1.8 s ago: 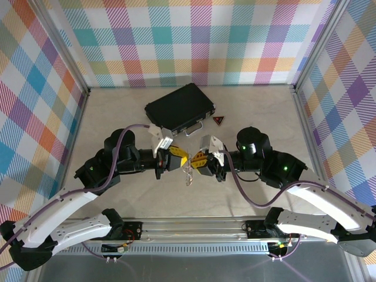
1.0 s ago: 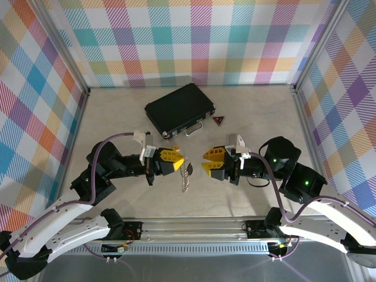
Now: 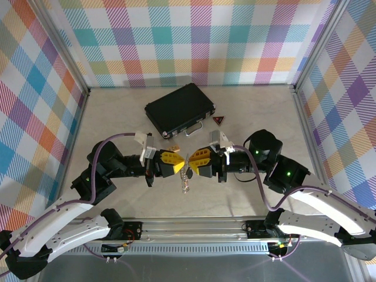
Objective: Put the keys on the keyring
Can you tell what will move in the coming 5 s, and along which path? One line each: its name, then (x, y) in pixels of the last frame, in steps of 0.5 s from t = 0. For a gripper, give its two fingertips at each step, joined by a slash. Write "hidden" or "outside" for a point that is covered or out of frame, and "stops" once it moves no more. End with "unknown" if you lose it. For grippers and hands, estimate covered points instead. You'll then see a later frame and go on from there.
metal keyring plate with rings: (186, 174) (185, 175) (183, 175) (184, 181) (184, 186) (179, 194) (164, 202) (163, 202) (163, 202) (164, 202) (168, 201)
key with black tag: (189, 173) (189, 173) (188, 174) (188, 180) (188, 186) (176, 193) (139, 202) (138, 203) (138, 203) hidden hidden
key with yellow tag: (183, 173) (182, 174) (180, 175) (180, 180) (179, 186) (169, 195) (140, 209) (139, 210) (139, 210) (140, 209) (144, 208)
robot's left gripper: (184, 161)/(184, 161) (184, 161)/(184, 161) (184, 161)/(184, 161) (184, 162)/(184, 162) (184, 163)/(184, 163) (182, 166)/(182, 166) (181, 160)/(181, 160) (154, 172)/(159, 173) (135, 197)/(149, 192) (135, 207)/(149, 201) (146, 203)/(160, 197)
robot's right gripper: (189, 165)/(190, 161) (188, 166)/(188, 163) (188, 164)/(188, 164) (188, 165)/(188, 163) (188, 165)/(188, 165) (193, 165)/(193, 165) (197, 174)/(198, 170) (196, 176)/(202, 166) (193, 178)/(200, 169) (195, 178)/(201, 169) (200, 173)/(207, 164)

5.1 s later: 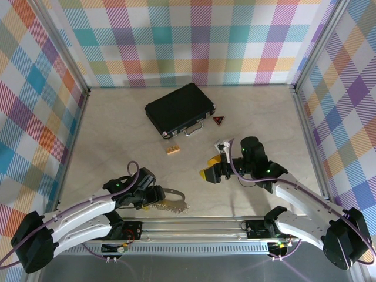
metal keyring plate with rings: (169, 201) (179, 200) stops
key with yellow tag: (145, 208) (155, 200) stops
robot's left gripper: (148, 202)/(162, 196) (162, 190)/(175, 185) (155, 187)/(163, 186) (152, 194)/(157, 193) (155, 197)/(159, 196) (155, 196)/(161, 196) (156, 193)/(162, 193) (157, 192)/(163, 192) (158, 185)/(164, 185) (148, 164)/(153, 161) (139, 147)/(142, 144)
robot's right gripper: (201, 173)/(207, 164) (204, 173)/(212, 164) (203, 173)/(211, 165) (202, 170)/(211, 163) (202, 168)/(210, 161) (202, 168)/(211, 161) (203, 168)/(212, 160) (204, 168)/(212, 160) (201, 171)/(210, 163) (180, 178)/(186, 168) (167, 187)/(170, 180)

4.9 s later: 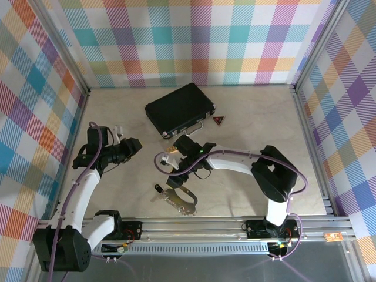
metal keyring plate with rings: (180, 200) (180, 200) (180, 200) (180, 200) (180, 200) (180, 200) (179, 200) (178, 200) (180, 201) (184, 200) (180, 184)
key with yellow tag: (156, 198) (156, 198) (156, 198) (156, 198) (156, 198) (156, 198) (155, 197) (153, 197) (154, 197) (163, 193) (172, 172)
robot's left gripper: (139, 149)/(142, 145) (140, 149)/(143, 146) (139, 148)/(143, 145) (139, 148)/(142, 145) (138, 149)/(141, 145) (137, 149)/(140, 146) (136, 149)/(139, 146) (136, 148)/(139, 145) (136, 148)/(139, 145) (135, 148)/(139, 145) (150, 141)/(154, 140)
robot's right gripper: (168, 185)/(171, 177) (167, 191)/(168, 186) (166, 192)/(167, 188) (164, 194)/(165, 192) (165, 194)/(166, 191) (164, 194)/(164, 192) (163, 192)/(163, 192) (163, 191)/(163, 191) (164, 192)/(164, 192) (169, 191)/(169, 191) (171, 170)/(171, 170)

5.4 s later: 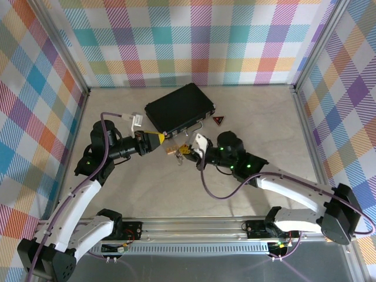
metal keyring plate with rings: (179, 152) (184, 140) (189, 153) (193, 162) (194, 162) (194, 159) (194, 158) (193, 159) (194, 151) stops
key with black tag: (180, 156) (190, 146) (191, 151) (191, 154) (191, 153) (193, 151) stops
key with yellow tag: (178, 155) (189, 149) stops
robot's left gripper: (161, 135)/(164, 136) (169, 136)/(171, 140) (180, 137)/(181, 142) (185, 142)/(185, 145) (189, 141)/(190, 145) (191, 142)/(192, 144) (192, 141)/(193, 145) (191, 141)/(191, 144) (191, 143)/(192, 146) stops
robot's right gripper: (181, 149)/(181, 149) (194, 137)/(194, 137) (195, 140)/(195, 140) (196, 140)/(196, 140) (196, 141)/(196, 141) (196, 142)/(196, 142) (196, 142)/(196, 142) (196, 142)/(196, 142) stops

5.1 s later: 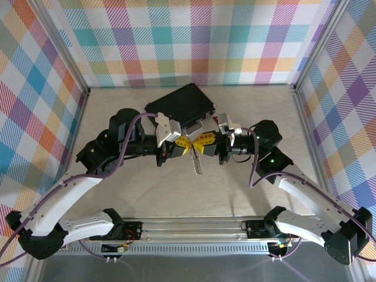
metal keyring plate with rings: (194, 153) (193, 156) (189, 149) (187, 149) (187, 148) (188, 146) (184, 146) (181, 148) (183, 150) (186, 159) (184, 163)
key with yellow tag: (191, 149) (188, 147) (184, 146) (183, 145) (182, 145) (181, 145) (180, 145) (179, 147) (179, 149) (178, 155) (182, 159)
robot's left gripper: (191, 145)/(191, 146) (189, 142)/(189, 142) (185, 137)/(185, 138) (185, 137)/(185, 137) (184, 139)/(185, 139) (183, 138)/(183, 139) (182, 140)/(182, 140) (181, 141)/(181, 141) (181, 142)/(181, 143) (179, 148)/(179, 149) (180, 153)/(180, 154)
robot's right gripper: (194, 144)/(194, 144) (196, 150)/(197, 138) (194, 151)/(197, 142) (189, 148)/(192, 143) (186, 149)/(188, 145) (185, 147)/(185, 146) (181, 149)/(184, 143) (182, 145)/(185, 140) (185, 141)/(185, 141) (186, 147)/(186, 147) (189, 155)/(189, 155)

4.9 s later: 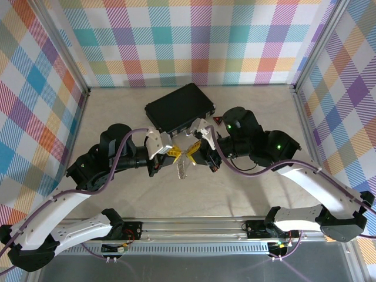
metal keyring plate with rings: (183, 162) (191, 167) (187, 170) (188, 159) (191, 157) (191, 157) (191, 156) stops
key with yellow tag: (179, 157) (193, 163) (194, 164) (191, 156) (190, 153) (191, 152) (191, 151) (190, 150) stops
robot's left gripper: (180, 153)/(180, 153) (180, 154)/(180, 155) (176, 152)/(179, 162) (176, 145)/(183, 162) (181, 138)/(187, 151) (182, 139)/(188, 152) (182, 140)/(187, 149) (178, 137)/(186, 150) (179, 141)/(184, 151) (182, 138)/(187, 148) (184, 139)/(187, 145)
robot's right gripper: (189, 154)/(189, 154) (192, 158)/(192, 158) (192, 158)/(192, 158) (191, 149)/(191, 149) (188, 148)/(188, 147) (188, 147)/(188, 147) (188, 145)/(188, 145) (188, 145)/(188, 145) (187, 142)/(187, 142) (186, 142)/(186, 141) (183, 145)/(183, 144)

